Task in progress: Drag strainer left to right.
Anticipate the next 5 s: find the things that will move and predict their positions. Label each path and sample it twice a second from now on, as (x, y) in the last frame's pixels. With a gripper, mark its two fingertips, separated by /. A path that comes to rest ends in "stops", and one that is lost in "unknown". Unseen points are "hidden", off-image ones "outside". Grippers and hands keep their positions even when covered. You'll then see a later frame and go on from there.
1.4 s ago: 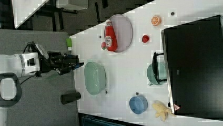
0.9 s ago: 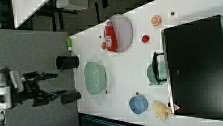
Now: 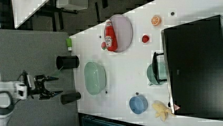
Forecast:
green oval strainer: (95, 78) (95, 78) (95, 78) (95, 77) (96, 76) (99, 76) (103, 77) (109, 76) (118, 76) (126, 75) (129, 75)
robot gripper: (59, 79)/(63, 91) (70, 77)/(74, 89) (86, 76)/(88, 87) (96, 73)/(96, 85) (99, 70)/(99, 81) (103, 69)/(103, 81) (107, 69)/(107, 81) (114, 68)/(115, 81) (123, 66)/(124, 80) (132, 65)/(134, 79) (127, 64)/(131, 78)

